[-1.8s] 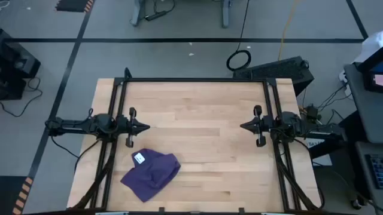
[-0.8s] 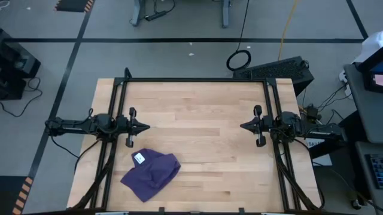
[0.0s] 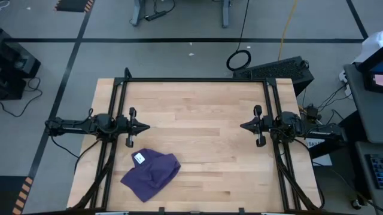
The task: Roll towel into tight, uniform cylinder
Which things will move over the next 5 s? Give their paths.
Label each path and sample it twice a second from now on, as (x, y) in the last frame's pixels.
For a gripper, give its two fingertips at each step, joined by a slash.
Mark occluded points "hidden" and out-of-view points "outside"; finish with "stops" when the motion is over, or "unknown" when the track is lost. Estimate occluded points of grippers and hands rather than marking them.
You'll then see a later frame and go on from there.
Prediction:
purple towel: (150, 174) (150, 174) (150, 174) (150, 174) (150, 174) (150, 174) (150, 174) (156, 163) (165, 146) (174, 128) (176, 137)
robot's left gripper: (150, 127)/(150, 128) (150, 127)/(150, 128) (150, 127)/(150, 128) (150, 127)/(150, 128) (147, 120)/(147, 121) (146, 124)/(146, 125) (146, 146)/(146, 150) (148, 147)/(147, 154) (155, 139)/(155, 139) (157, 114)/(157, 115) (164, 119)/(164, 119)
robot's right gripper: (240, 125)/(240, 125) (240, 125)/(240, 125) (247, 120)/(247, 120) (244, 105)/(244, 105) (219, 122)/(219, 122) (209, 136)/(209, 136) (202, 143)/(202, 143) (201, 149)/(201, 149) (199, 150)/(199, 150) (196, 146)/(196, 146) (196, 142)/(196, 142)

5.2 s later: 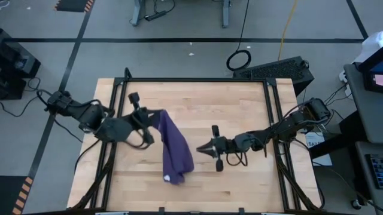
purple towel: (175, 148) (177, 134) (179, 130) (183, 127) (186, 129) (186, 131) (183, 137) (187, 139) stops
robot's left gripper: (164, 109)/(164, 109) (168, 99)/(168, 99) (171, 103)/(171, 104) (161, 113)/(161, 113) (173, 113)/(173, 114) (175, 118)/(175, 118) (168, 121)/(168, 121) (162, 125)/(163, 128) (163, 146)/(164, 148) (176, 152)/(178, 161) (183, 157)/(184, 161)
robot's right gripper: (197, 151)/(197, 150) (189, 156)/(190, 147) (174, 147)/(176, 139) (196, 125)/(201, 118) (177, 159)/(181, 150) (175, 145)/(177, 142) (187, 158)/(187, 158) (209, 135)/(209, 134) (212, 124)/(212, 124) stops

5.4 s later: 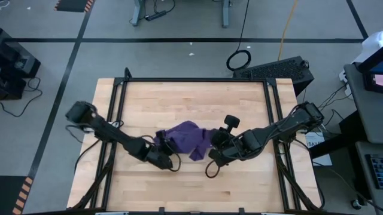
purple towel: (189, 140) (189, 140) (189, 140) (189, 140) (189, 140) (190, 135) (190, 128) (192, 129) (194, 133) (191, 142) (195, 129)
robot's left gripper: (177, 146)/(177, 146) (171, 155)/(171, 158) (175, 152)/(175, 157) (175, 151)/(174, 157) (175, 152)/(175, 153) (177, 134)/(177, 134) (165, 110)/(165, 110) (150, 101)/(150, 101) (154, 96)/(154, 96) (158, 141)/(158, 141) (158, 85)/(158, 85)
robot's right gripper: (212, 131)/(212, 131) (213, 137)/(213, 137) (213, 137)/(213, 137) (213, 137)/(213, 137) (213, 139)/(213, 139) (214, 137)/(214, 137) (219, 111)/(219, 111) (224, 119)/(224, 119) (228, 108)/(228, 108) (231, 143)/(231, 143) (233, 93)/(233, 93)

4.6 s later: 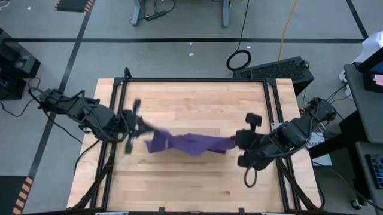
purple towel: (190, 143) (196, 125) (195, 127) (194, 128) (194, 131) (194, 134) stops
robot's left gripper: (160, 126)/(160, 126) (159, 88)/(159, 88) (160, 95)/(160, 95) (161, 114)/(161, 114) (162, 128)/(162, 128) (161, 129)/(161, 129) (162, 133)/(162, 133) stops
robot's right gripper: (232, 135)/(232, 135) (232, 91)/(232, 91) (226, 101)/(226, 101) (223, 117)/(223, 117) (226, 132)/(226, 132) (227, 141)/(227, 141) (227, 144)/(227, 144) (229, 154)/(230, 150) (231, 163)/(233, 157) (229, 156)/(232, 152) (230, 156)/(230, 156)

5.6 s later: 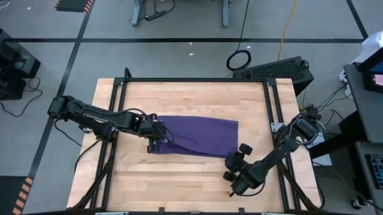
purple towel: (196, 136) (196, 136) (196, 136) (196, 136) (196, 137) (196, 137) (197, 138) (197, 138) (197, 139) (197, 143) (196, 145)
robot's right gripper: (226, 157)/(229, 153) (229, 153)/(231, 151) (232, 156)/(233, 153) (236, 160)/(238, 155) (237, 159)/(238, 155) (238, 160)/(238, 160) (237, 161)/(238, 160) (237, 160)/(237, 156) (237, 161)/(237, 161) (237, 165)/(237, 165) (230, 176)/(231, 176)

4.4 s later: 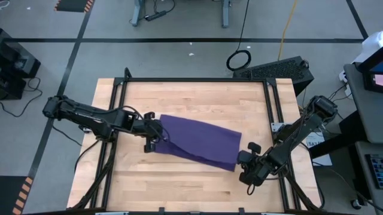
purple towel: (197, 142) (196, 145) (195, 147) (194, 147) (192, 148) (193, 150) (195, 154) (197, 155) stops
robot's left gripper: (162, 135)/(162, 135) (161, 136)/(161, 136) (159, 135)/(159, 135) (158, 137)/(158, 137) (152, 143)/(151, 146) (152, 143)/(151, 151) (152, 150)/(153, 156) (155, 150)/(155, 156) (156, 152)/(157, 158) (158, 159)/(158, 165) (158, 159)/(158, 160)
robot's right gripper: (238, 164)/(238, 164) (232, 173)/(232, 173) (230, 180)/(231, 176) (213, 174)/(214, 173) (212, 175)/(212, 175) (212, 177)/(212, 177) (218, 174)/(218, 174) (221, 183)/(222, 183) (224, 193)/(225, 186) (209, 171)/(209, 170) (211, 166)/(211, 166)

